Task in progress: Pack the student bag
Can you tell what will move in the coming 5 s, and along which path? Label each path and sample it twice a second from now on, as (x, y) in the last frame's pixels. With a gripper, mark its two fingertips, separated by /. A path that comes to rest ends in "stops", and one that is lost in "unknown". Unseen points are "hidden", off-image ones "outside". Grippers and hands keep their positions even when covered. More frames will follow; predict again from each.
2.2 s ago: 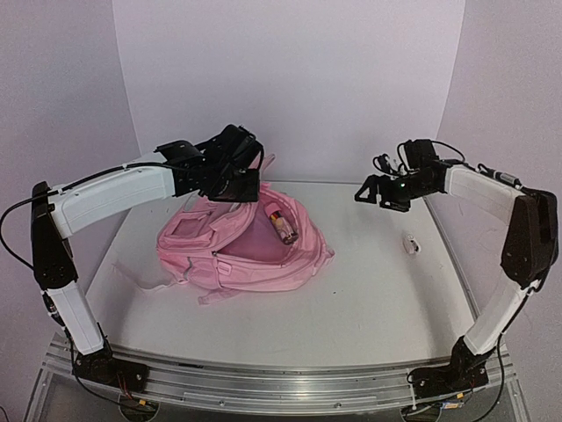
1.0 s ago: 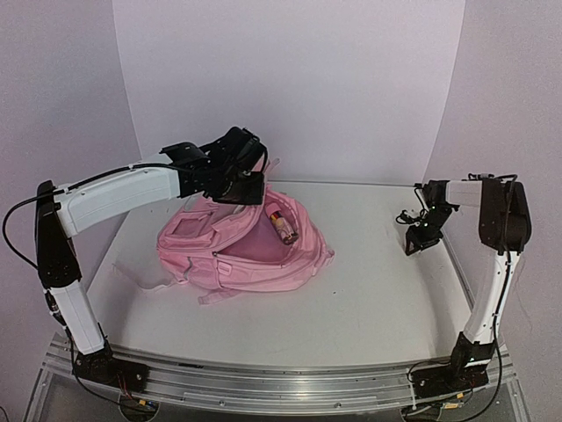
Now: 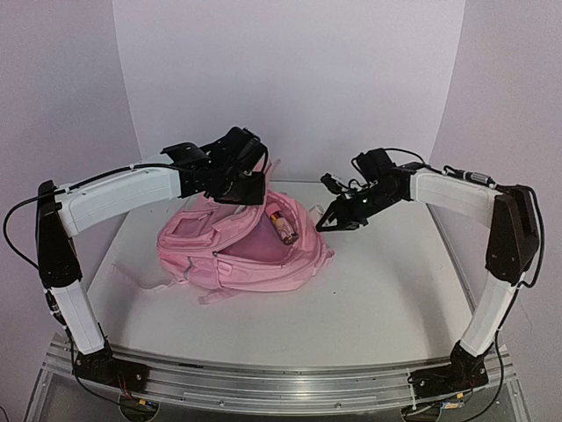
small white stapler: (318, 216) (278, 215) hidden hidden (269, 250) (279, 249) (280, 251) hidden hidden hidden hidden
robot's left gripper: (250, 192)/(252, 192) (250, 191)/(251, 191) (238, 185)/(240, 185) (236, 184)/(238, 184) (236, 186)/(238, 185) (242, 189)/(244, 189) (257, 206)/(270, 208) (238, 197)/(275, 197) (124, 227)/(153, 205) (147, 244)/(162, 229) (155, 241)/(161, 235)
robot's right gripper: (320, 227)/(325, 228) (258, 230)/(264, 231) (230, 230)/(236, 233) (219, 231)/(233, 236) (222, 237)/(236, 239) (240, 243)/(261, 244) (308, 224)/(333, 226) (292, 237)/(316, 235) (209, 281)/(233, 270) (206, 267)/(228, 262) (205, 266)/(224, 265)

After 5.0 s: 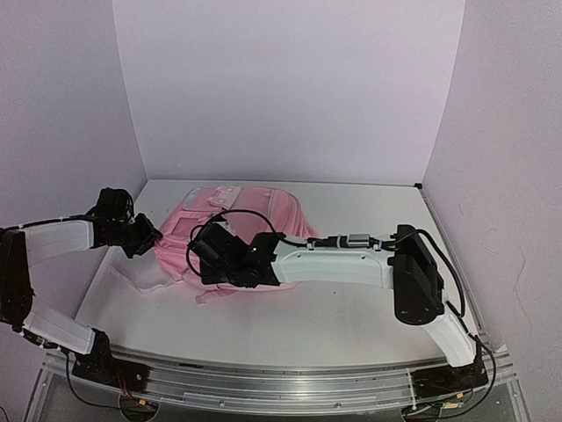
robot's left gripper: (155, 241)/(161, 235) (158, 246)/(159, 245) (155, 252)/(155, 252) (155, 255)/(156, 254) (155, 254)/(155, 254) (155, 255)/(155, 254) (155, 253)/(155, 252) (154, 253)/(155, 252) (155, 254)/(155, 253) stops
robot's right gripper: (205, 266)/(224, 265) (210, 274)/(230, 271) (206, 261)/(225, 249) (208, 280)/(222, 265) (219, 280)/(231, 266) (231, 280)/(241, 272) (229, 274)/(243, 265) (228, 273)/(241, 266) (231, 278)/(244, 270) (237, 277)/(238, 277) (240, 282)/(240, 282)

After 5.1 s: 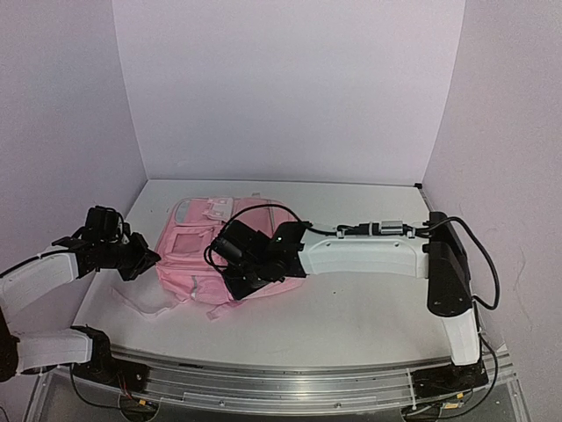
pink backpack: (236, 249) (236, 249) (237, 249) (237, 249) (238, 249) (239, 247) (237, 248) (228, 252) (223, 255) stops
robot's left gripper: (156, 258)/(157, 257) (157, 255)/(157, 254) (156, 252)/(157, 251) (156, 252)/(157, 252) (157, 251)/(158, 250) (158, 251)/(159, 250) (132, 234)/(153, 209) (193, 269)/(218, 250) (194, 291)/(214, 273) (210, 285)/(211, 284) (207, 280)/(208, 280)
robot's right gripper: (240, 282)/(240, 281) (241, 276)/(241, 276) (251, 280)/(252, 280) (281, 276)/(281, 276) (296, 269)/(296, 269) (307, 264)/(307, 264) (299, 273)/(300, 273) (272, 295)/(272, 294) (255, 296)/(255, 296) (251, 295)/(252, 295) (262, 287)/(262, 287)

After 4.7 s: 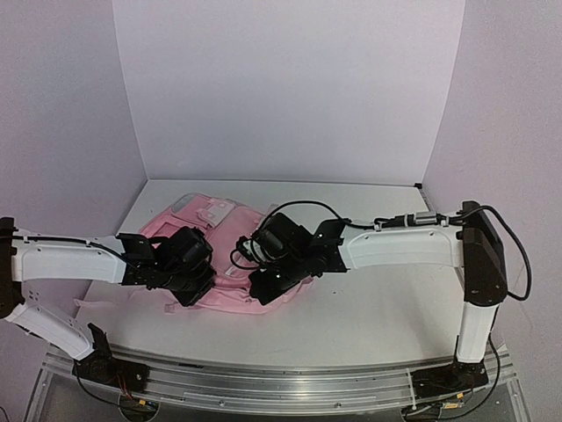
pink backpack: (222, 255) (221, 255) (221, 255) (220, 255) (220, 255) (220, 255) (220, 255) (220, 255) (220, 255) (216, 257) (208, 262)
robot's left gripper: (210, 285)/(210, 284) (207, 279)/(208, 279) (191, 283)/(211, 268) (220, 248)/(251, 269) (230, 251)/(248, 277) (226, 248)/(242, 275) (222, 250)/(235, 280) (235, 260)/(240, 274) (232, 255)/(233, 257) (218, 251)/(219, 253) (217, 254)/(219, 256)
robot's right gripper: (253, 294)/(253, 294) (265, 285)/(265, 284) (275, 286)/(275, 286) (277, 287)/(278, 287) (278, 287)/(278, 287) (277, 287)/(277, 287) (276, 287)/(277, 287) (276, 285)/(277, 285) (275, 276)/(275, 276) (260, 276)/(260, 275) (264, 260)/(264, 260)

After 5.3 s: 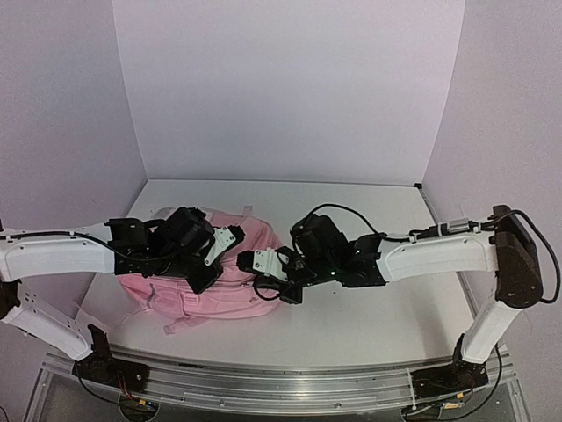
pink backpack: (204, 266) (205, 266) (209, 266) (212, 266) (214, 266) (214, 268) (202, 276) (195, 278) (196, 273) (200, 266) (202, 259)
robot's left gripper: (218, 265)/(219, 267) (225, 270)/(226, 272) (227, 262)/(229, 264) (239, 268)/(240, 270) (244, 260)/(246, 262) (214, 241)/(251, 243) (153, 306)/(184, 282) (152, 322)/(168, 301) (168, 297)/(169, 296) (152, 281)/(153, 280) (151, 277)/(152, 277)
robot's right gripper: (254, 286)/(254, 286) (256, 288)/(256, 288) (274, 275)/(274, 274) (285, 268)/(285, 267) (290, 253)/(290, 253) (280, 284)/(280, 284) (240, 317)/(240, 316) (236, 319)/(236, 319) (241, 314)/(240, 314) (249, 296)/(249, 296) (266, 257)/(266, 257)

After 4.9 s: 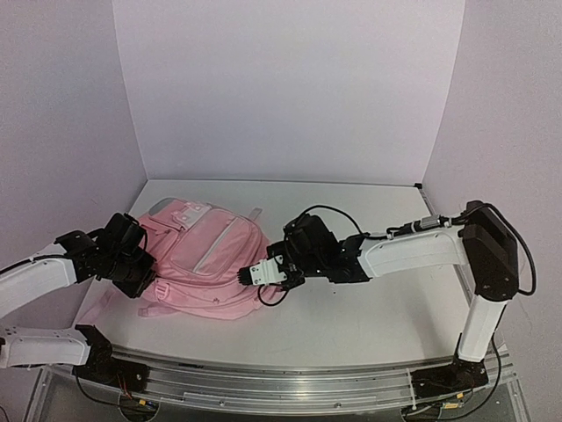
pink backpack: (202, 259) (202, 255) (212, 245) (218, 243) (218, 244) (218, 244) (212, 245) (202, 246) (195, 247) (191, 250) (191, 250)
robot's left gripper: (151, 277)/(151, 276) (147, 274)/(148, 273) (150, 251)/(151, 250) (141, 212)/(166, 193) (168, 291)/(188, 264) (186, 278)/(186, 278) (171, 277)/(172, 276) (166, 279)/(166, 278) (170, 276)/(170, 275) (154, 292)/(155, 291) (153, 289)/(154, 288)
robot's right gripper: (263, 265)/(263, 265) (272, 231)/(272, 230) (274, 249)/(274, 248) (262, 274)/(262, 273) (254, 279)/(254, 279) (253, 280)/(253, 279) (261, 269)/(261, 268) (261, 255)/(261, 254) (259, 234)/(259, 233) (326, 180)/(326, 180) (270, 224)/(276, 219)

